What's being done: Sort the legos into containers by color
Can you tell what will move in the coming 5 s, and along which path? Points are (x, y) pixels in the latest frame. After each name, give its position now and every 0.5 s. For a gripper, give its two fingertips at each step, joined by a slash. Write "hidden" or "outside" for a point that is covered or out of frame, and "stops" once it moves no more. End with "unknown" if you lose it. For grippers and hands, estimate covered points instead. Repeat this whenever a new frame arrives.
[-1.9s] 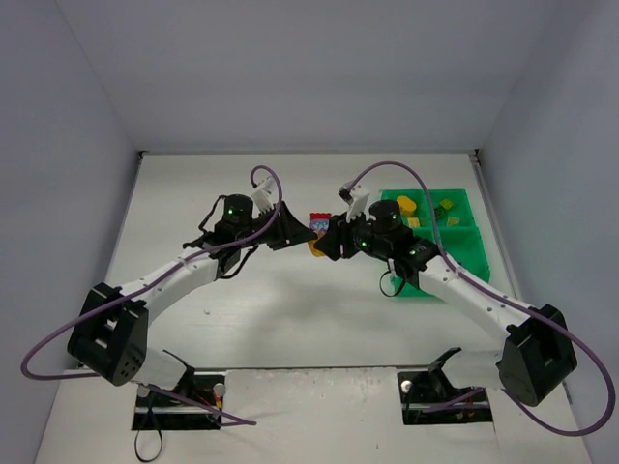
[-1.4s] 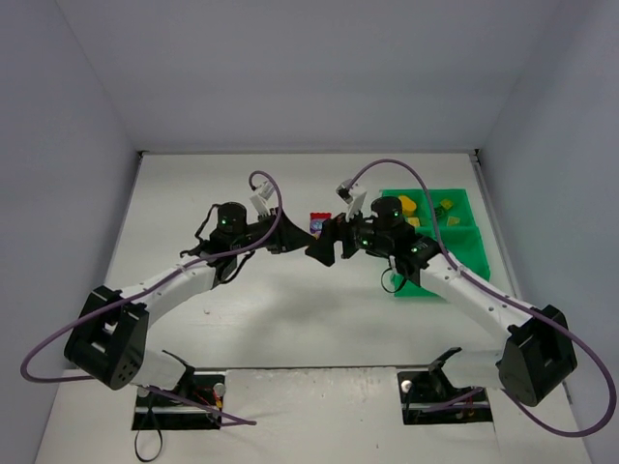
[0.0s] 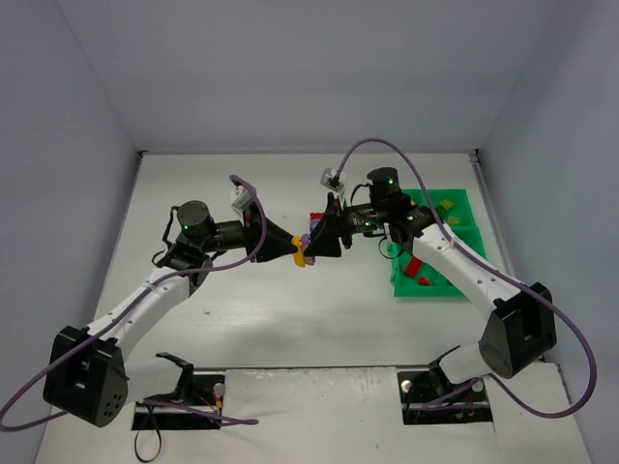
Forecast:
yellow lego piece: (299, 251) (300, 253) (296, 256) (292, 244) (292, 242) (294, 237) (298, 227) (303, 221) (306, 216) (373, 196) (395, 215)
purple and tan lego piece: (309, 248) (312, 248) (335, 237) hidden (461, 243) hidden hidden hidden hidden (451, 259) (451, 259)
robot's left gripper: (297, 241)/(298, 246) (297, 242)/(298, 247) (293, 244)/(294, 249) (287, 228)/(290, 232) (287, 232)/(291, 235) (287, 233)/(291, 235) (293, 218)/(297, 217) (298, 215)/(302, 213) (299, 213)/(303, 211) (273, 224)/(291, 218) (253, 233)/(273, 229)
robot's right gripper: (305, 252)/(306, 243) (305, 253)/(305, 247) (330, 241)/(332, 236) (426, 211)/(434, 213) (460, 229)/(467, 235) (447, 227)/(466, 239) (343, 228)/(362, 217) (302, 229)/(314, 216) (303, 227)/(307, 223) (368, 200)/(374, 199) (394, 212)/(406, 214)

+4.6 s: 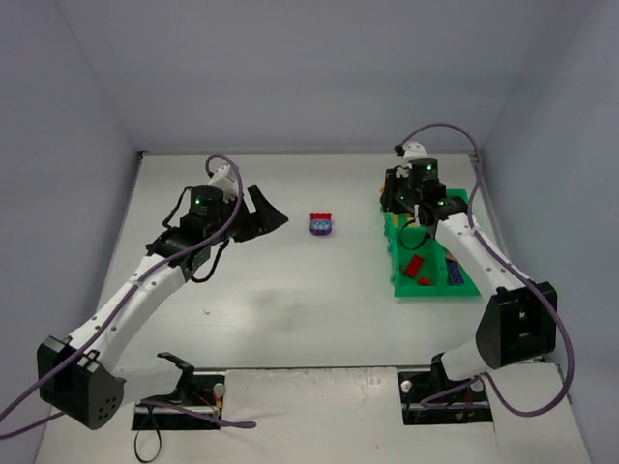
yellow lego piece: (386, 192) (396, 218) (397, 217) hidden hidden (397, 217) stops
red lego brick: (320, 217) (320, 217) (320, 217) (320, 217) hidden hidden hidden (307, 264) (311, 272) (309, 274) (307, 276)
purple lego with blue print: (320, 227) (320, 227) (320, 227) (320, 227) (317, 227) (318, 227) hidden (313, 269) (318, 276) (315, 276) (313, 277)
robot's left gripper: (268, 224)/(287, 218) (253, 233)/(273, 229) (253, 233)/(273, 230) (250, 238)/(271, 234) (246, 242)/(268, 239) (246, 243)/(267, 240) (245, 245)/(266, 244) (250, 250)/(272, 251) stops
robot's right gripper: (380, 199)/(386, 199) (392, 211)/(407, 214) (354, 205)/(373, 203) (309, 218)/(338, 214) (301, 226)/(330, 223) (308, 228)/(323, 225) (308, 252)/(319, 241) (311, 277)/(318, 263) (311, 286)/(326, 261) (303, 284)/(325, 263) (305, 287)/(327, 267)

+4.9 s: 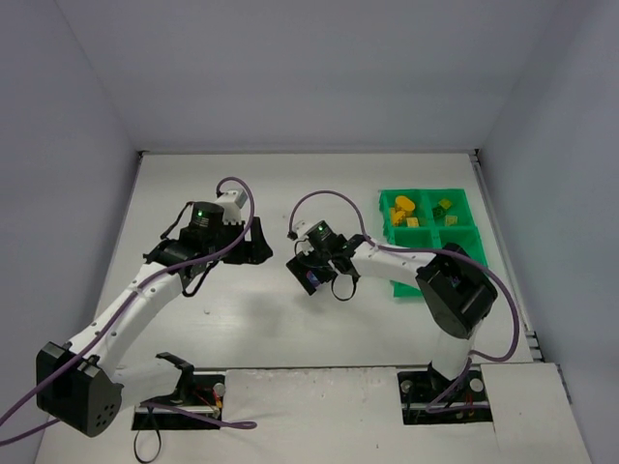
red lego brick: (308, 277) (305, 273) (310, 241) (306, 239) (303, 238) (302, 238) (297, 234) (285, 228) (278, 232) (277, 233) (281, 226)
robot's left gripper: (250, 250)/(272, 252) (251, 250)/(272, 252) (261, 243)/(279, 247) (284, 222)/(296, 224) (304, 239)/(313, 239) (305, 239)/(308, 238) (299, 235)/(301, 234) (287, 227)/(290, 226) (277, 234)/(281, 233) (276, 237)/(280, 237) (278, 225)/(282, 224)
robot's right gripper: (304, 287)/(326, 267) (307, 281)/(321, 269) (310, 258)/(323, 242) (307, 257)/(320, 239) (303, 257)/(315, 239) (303, 256)/(315, 238) (309, 259)/(321, 241) (352, 241)/(370, 231) (447, 230)/(466, 239) (441, 230)/(470, 247) (353, 223)/(375, 218)

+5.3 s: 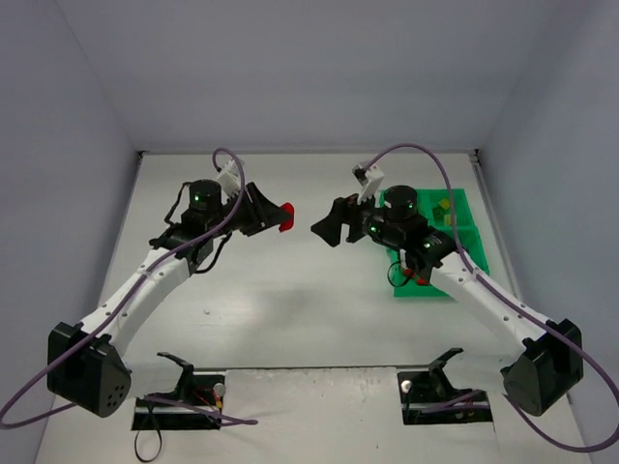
red lego brick: (286, 217) (289, 213) (288, 209) (290, 207) (315, 217) (355, 232) hidden (396, 251) stops
robot's left gripper: (286, 217)/(290, 215) (288, 213)/(292, 211) (290, 213)/(294, 210) (290, 210)/(294, 208) (284, 218)/(297, 211) (270, 223)/(287, 217) (250, 231)/(273, 227) (219, 225)/(247, 223) (165, 228)/(199, 226) (113, 262)/(149, 257) (112, 273)/(149, 266)
robot's right gripper: (312, 228)/(330, 218) (281, 229)/(297, 219) (281, 225)/(294, 218) (284, 221)/(290, 219) (304, 229)/(310, 227) (381, 243)/(388, 243) (395, 251)/(417, 257) (409, 203)/(445, 208) (455, 201)/(502, 203) (488, 236)/(537, 241) (485, 241)/(534, 243)

